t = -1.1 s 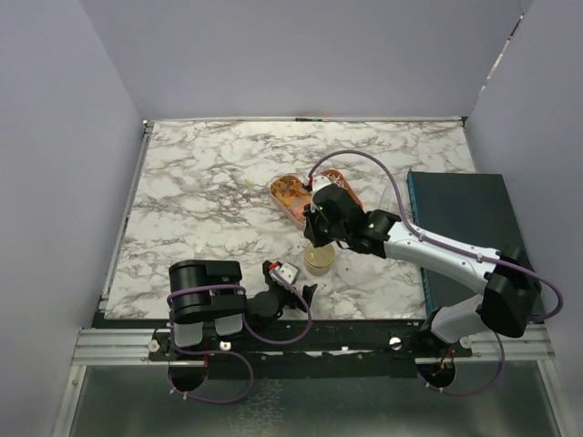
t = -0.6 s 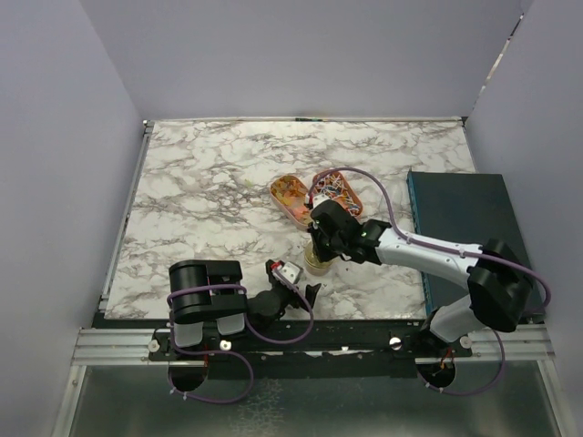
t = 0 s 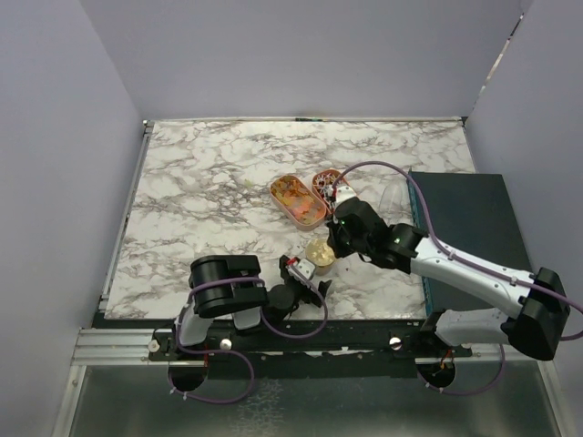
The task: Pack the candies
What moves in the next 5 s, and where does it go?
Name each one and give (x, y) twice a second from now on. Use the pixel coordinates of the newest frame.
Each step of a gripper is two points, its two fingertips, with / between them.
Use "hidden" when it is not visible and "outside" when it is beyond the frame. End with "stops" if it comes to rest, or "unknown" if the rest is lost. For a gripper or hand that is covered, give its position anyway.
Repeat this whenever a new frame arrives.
round jar with gold lid: (320, 256) (326, 254) (330, 253) (330, 255) (329, 259) stops
robot's left gripper: (306, 262)/(331, 279) (312, 255)/(337, 272) (318, 251)/(339, 265) (319, 253)/(338, 268) (318, 259)/(336, 276) stops
robot's right gripper: (329, 242)/(329, 242) (343, 248)/(343, 248) (348, 253)/(349, 253) (341, 245)/(351, 243) (333, 246)/(340, 244) (334, 248)/(337, 248) (339, 252)/(341, 252) (341, 272)/(342, 272) (343, 260)/(349, 259) (333, 242)/(341, 239) (329, 244)/(333, 243)

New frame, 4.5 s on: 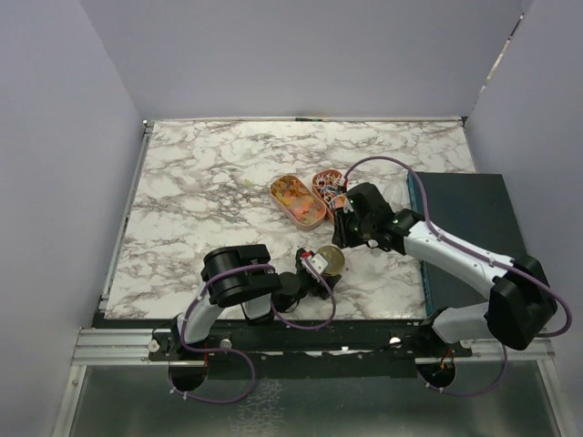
robot's left gripper: (320, 260)/(337, 278) (320, 260)/(338, 278) (320, 260)/(338, 278) (321, 261)/(338, 279) (321, 261)/(338, 278) (322, 258)/(340, 276) (324, 255)/(342, 272) (319, 254)/(341, 274) (306, 260)/(328, 279) (306, 241)/(333, 258) (292, 196)/(324, 209)
robot's right gripper: (333, 241)/(341, 239) (329, 245)/(333, 244) (330, 246)/(332, 245) (339, 251)/(340, 251) (343, 257)/(343, 257) (340, 278)/(340, 278) (349, 271)/(352, 271) (353, 258)/(360, 258) (353, 240)/(365, 238) (346, 224)/(374, 218) (353, 196)/(389, 194)

